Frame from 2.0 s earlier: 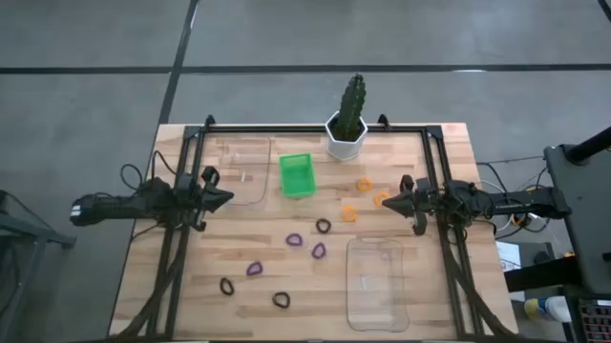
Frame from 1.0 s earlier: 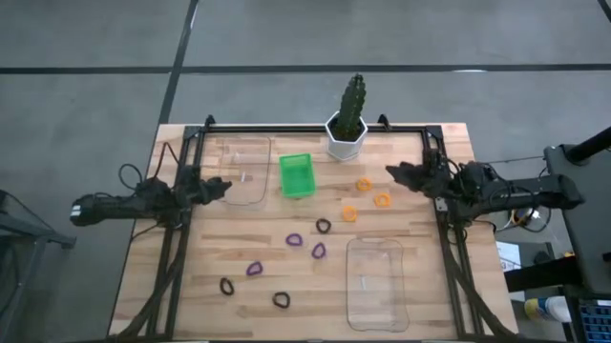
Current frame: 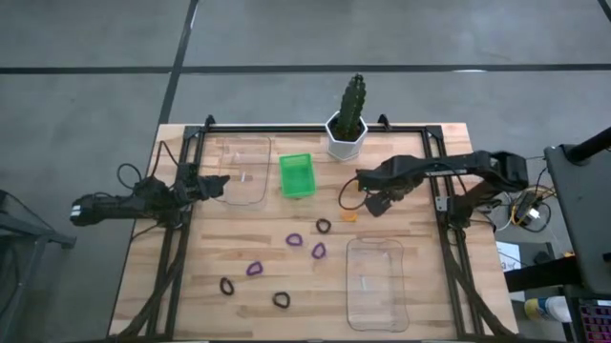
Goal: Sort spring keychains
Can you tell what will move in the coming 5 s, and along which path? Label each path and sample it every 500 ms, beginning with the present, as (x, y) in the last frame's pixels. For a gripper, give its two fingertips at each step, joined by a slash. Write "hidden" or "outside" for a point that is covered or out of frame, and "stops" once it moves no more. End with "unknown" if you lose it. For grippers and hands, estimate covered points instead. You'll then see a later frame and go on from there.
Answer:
right gripper: (380, 194)/(389, 201) (375, 197)/(387, 204) (379, 201)/(382, 203) (366, 197)/(368, 199) (369, 225)/(372, 226) (372, 252)/(375, 253) (374, 267)/(377, 268) (372, 274)/(379, 275) (368, 265)/(381, 267) (362, 232)/(375, 236) (356, 199)/(368, 206)

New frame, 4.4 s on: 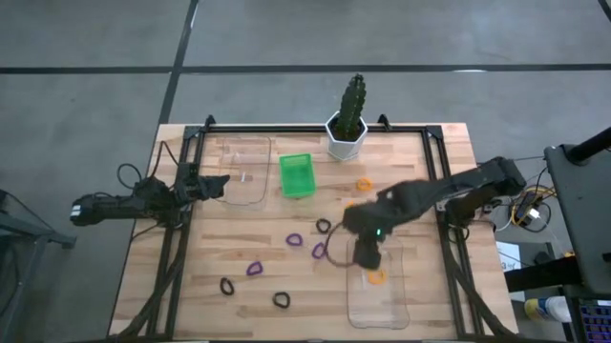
orange spring keychain: (349, 213) (349, 213) (349, 213) (349, 213) hidden (349, 213) hidden hidden (368, 260) hidden hidden
right gripper: (364, 238)/(376, 242) (357, 205)/(369, 212) (351, 192)/(362, 200) (346, 204)/(357, 211) (346, 209)/(354, 214) (350, 208)/(353, 210) (354, 201)/(357, 203) (362, 222)/(365, 224) (370, 258)/(373, 259) (367, 268)/(373, 270) (364, 259)/(377, 263)

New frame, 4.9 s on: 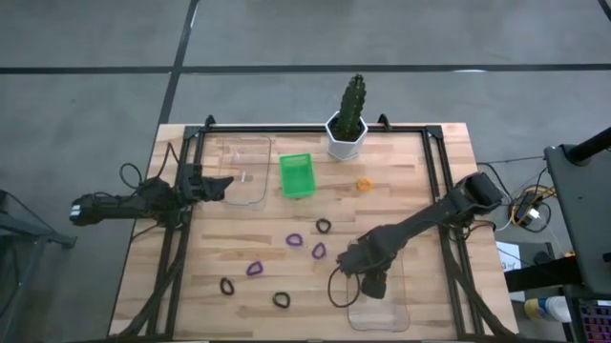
right gripper: (364, 267)/(377, 270) (363, 230)/(375, 235) (362, 193)/(374, 199) (360, 183)/(371, 189) (358, 181)/(369, 188) (360, 182)/(367, 187) (364, 183)/(367, 185) (368, 189)/(371, 191) (377, 218)/(380, 219) (376, 253)/(379, 254) (372, 276)/(377, 277)

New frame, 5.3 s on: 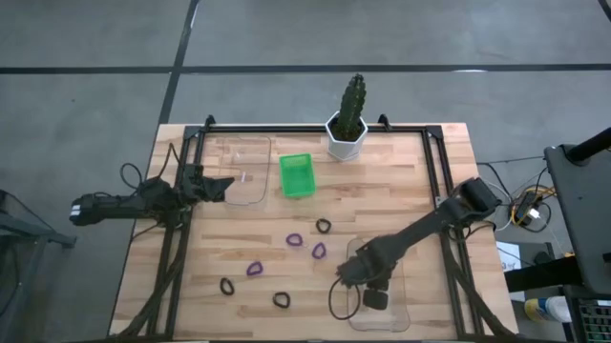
black spring keychain: (226, 286) (226, 286) (226, 286) (226, 286) (226, 286) (226, 286) (226, 286) (226, 286) hidden hidden (235, 245)
left gripper: (235, 178)/(235, 180) (235, 178)/(235, 180) (234, 177)/(234, 179) (240, 189)/(240, 191) (245, 207)/(244, 212) (238, 244)/(231, 250) (231, 276)/(218, 283) (229, 280)/(216, 287) (226, 283)/(221, 285) (226, 275)/(223, 277) (233, 241)/(230, 243)
right gripper: (370, 279)/(379, 281) (371, 274)/(385, 276) (365, 259)/(378, 263) (355, 246)/(366, 252) (344, 233)/(352, 241) (333, 220)/(339, 230) (325, 209)/(327, 222) (324, 207)/(324, 220) (322, 206)/(321, 217) (321, 204)/(319, 213) (319, 200)/(317, 209)

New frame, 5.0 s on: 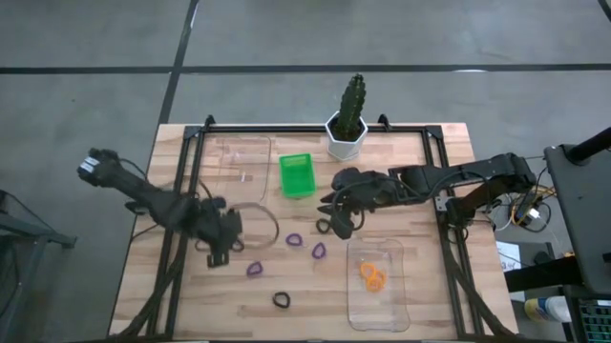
black spring keychain: (235, 245) (246, 180) hidden hidden (239, 186) stops
left gripper: (233, 241)/(230, 243) (241, 177)/(238, 179) (238, 174)/(235, 175) (238, 177)/(235, 177) (243, 180)/(232, 176) (244, 167)/(233, 162) (234, 146)/(227, 140) (234, 133)/(233, 127) (239, 134)/(239, 128) stops
right gripper: (319, 200)/(317, 209) (314, 193)/(311, 202) (314, 193)/(311, 202) (314, 193)/(311, 202) (315, 193)/(312, 201) (318, 189)/(314, 196) (326, 190)/(330, 198) (321, 208)/(330, 216) (320, 219)/(330, 226) (324, 224)/(327, 225) (319, 218)/(322, 220)

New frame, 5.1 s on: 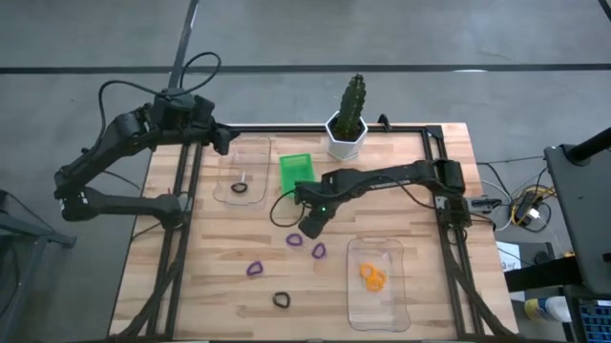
black spring keychain: hidden hidden (290, 150) (287, 143) (286, 143) (270, 144) (244, 145) hidden hidden hidden (242, 175)
left gripper: (240, 135)/(240, 130) (249, 137)/(248, 131) (267, 140)/(267, 134) (284, 146)/(283, 140) (286, 142)/(286, 139) (269, 141)/(269, 140) (242, 144)/(241, 142) (237, 165)/(235, 163) (239, 177)/(235, 173) (242, 176)/(233, 168) (243, 170)/(233, 163)
right gripper: (318, 217)/(321, 219) (305, 181)/(307, 184) (295, 148)/(295, 150) (292, 141)/(292, 144) (292, 139)/(290, 146) (292, 137)/(287, 147) (293, 136)/(284, 149) (292, 141)/(283, 154) (291, 148)/(281, 161) stops

